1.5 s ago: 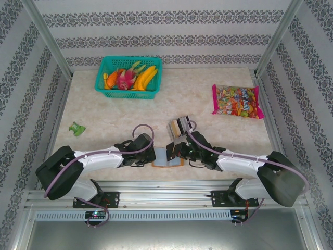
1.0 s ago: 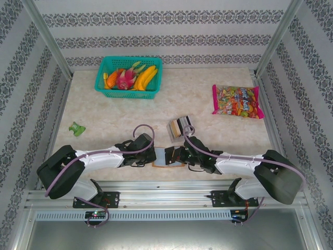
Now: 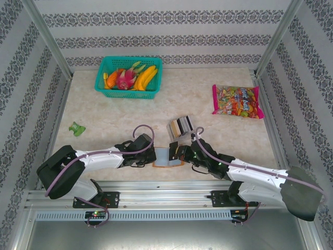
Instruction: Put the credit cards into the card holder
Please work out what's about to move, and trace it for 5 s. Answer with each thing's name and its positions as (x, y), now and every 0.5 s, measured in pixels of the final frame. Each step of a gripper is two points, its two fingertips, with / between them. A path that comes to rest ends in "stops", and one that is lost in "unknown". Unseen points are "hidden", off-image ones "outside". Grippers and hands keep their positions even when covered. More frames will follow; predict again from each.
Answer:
black credit card: (173, 151) (172, 152) (171, 154) (170, 156) (166, 156) (164, 156) (163, 156) (161, 156) stops
robot's left gripper: (154, 157)/(154, 157) (154, 158)/(154, 157) (154, 158)/(154, 158) (154, 158)/(155, 157) (154, 158)/(155, 158) (154, 158)/(155, 157) (154, 158)/(155, 157) (153, 157)/(154, 157) (152, 158)/(153, 158) (149, 156)/(154, 155) (150, 138)/(159, 135)
robot's right gripper: (177, 150)/(177, 150) (177, 155)/(177, 155) (173, 155)/(173, 155) (175, 156)/(175, 156) (172, 156)/(172, 156) (169, 156)/(171, 156) (168, 157)/(169, 157) (168, 156)/(169, 156) (180, 157)/(181, 157) (181, 144)/(187, 144) (183, 125)/(188, 124)

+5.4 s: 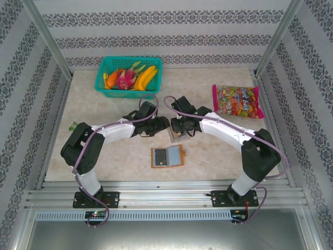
robot's right gripper: (175, 127)/(179, 126) (172, 126)/(177, 124) (174, 127)/(179, 125) (175, 126)/(178, 125) (176, 125)/(179, 124) (178, 124)/(180, 123) (175, 127)/(179, 124) (177, 125)/(180, 123) (179, 123)/(179, 123) (178, 121)/(178, 121) (183, 120)/(183, 120)

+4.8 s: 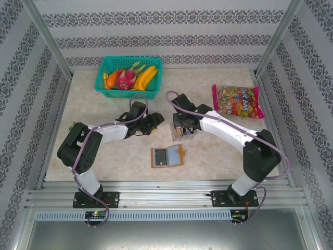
gold credit card with black stripe: (178, 128) (178, 118) (177, 112) (175, 113) (174, 113) (173, 112) (173, 113) (166, 125) (158, 147) (163, 154) (166, 155)
robot's left gripper: (156, 127)/(163, 121) (163, 124)/(169, 117) (172, 114)/(173, 111) (173, 111)/(173, 111) (171, 112)/(171, 111) (170, 112)/(171, 110) (170, 113)/(170, 111) (163, 123)/(163, 123) (155, 147)/(156, 147) (161, 154)/(161, 154) (164, 154)/(165, 154)
robot's right gripper: (181, 120)/(181, 120) (183, 116)/(183, 116) (181, 109)/(181, 109) (182, 111)/(182, 111) (178, 110)/(180, 114) (176, 112)/(176, 112) (176, 111)/(176, 111) (178, 121)/(180, 122) (168, 151)/(169, 151) (178, 155)/(179, 155) (180, 155)/(181, 155)

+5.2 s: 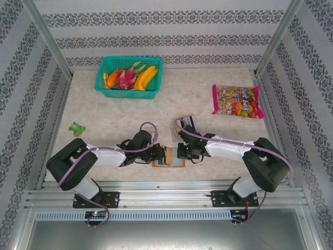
gold credit card with black stripe: (168, 156) (165, 154) (166, 153) (166, 153) (167, 153) (168, 153) (170, 153) (172, 153) (173, 154) stops
robot's left gripper: (165, 154)/(166, 154) (164, 152)/(164, 152) (164, 153)/(164, 153) (164, 152)/(164, 152) (166, 152)/(166, 152) (166, 152)/(167, 151) (168, 151)/(169, 150) (169, 152)/(169, 152) (170, 153)/(170, 152) (173, 152)/(174, 152) (169, 154)/(172, 154)
robot's right gripper: (180, 155)/(181, 155) (180, 155)/(181, 155) (180, 155)/(181, 155) (180, 154)/(181, 154) (181, 153)/(182, 153) (186, 153)/(188, 154) stops

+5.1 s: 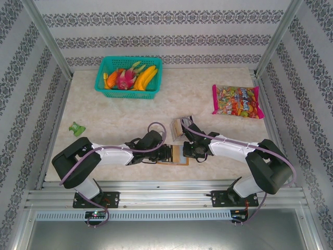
gold credit card with black stripe: (175, 154) (178, 153) (179, 154) stops
robot's left gripper: (170, 154)/(171, 154) (173, 154)/(175, 154) (171, 154)/(176, 154) (161, 150)/(168, 150) (157, 152)/(164, 152) (157, 154)/(162, 154) (157, 154)/(162, 154) (157, 154)/(161, 154) (157, 154)/(161, 154) (154, 153)/(159, 153) (157, 155)/(160, 155)
robot's right gripper: (186, 154)/(188, 154) (186, 154)/(188, 154) (186, 153)/(189, 154) (185, 150)/(188, 150) (172, 150)/(172, 150) (177, 153)/(177, 153) (177, 149)/(177, 149) (176, 153)/(176, 153) (172, 152)/(173, 152) (175, 150)/(175, 150) (174, 153)/(174, 153)

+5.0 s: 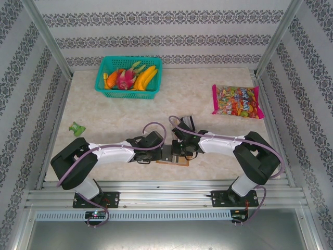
robot's left gripper: (157, 155)/(160, 155) (152, 153)/(157, 153) (161, 130)/(170, 128) (167, 129)/(175, 125) (168, 130)/(175, 126) (168, 131)/(175, 127) (168, 131)/(175, 127) (168, 131)/(175, 127) (164, 127)/(171, 123) (152, 146)/(161, 143) (155, 150)/(163, 148)
robot's right gripper: (174, 153)/(174, 153) (177, 142)/(180, 143) (191, 121)/(198, 121) (183, 124)/(189, 123) (182, 125)/(189, 123) (184, 124)/(190, 122) (185, 123)/(187, 122) (185, 120)/(185, 120) (186, 125)/(186, 125) (182, 148)/(182, 148) (189, 152)/(189, 152)

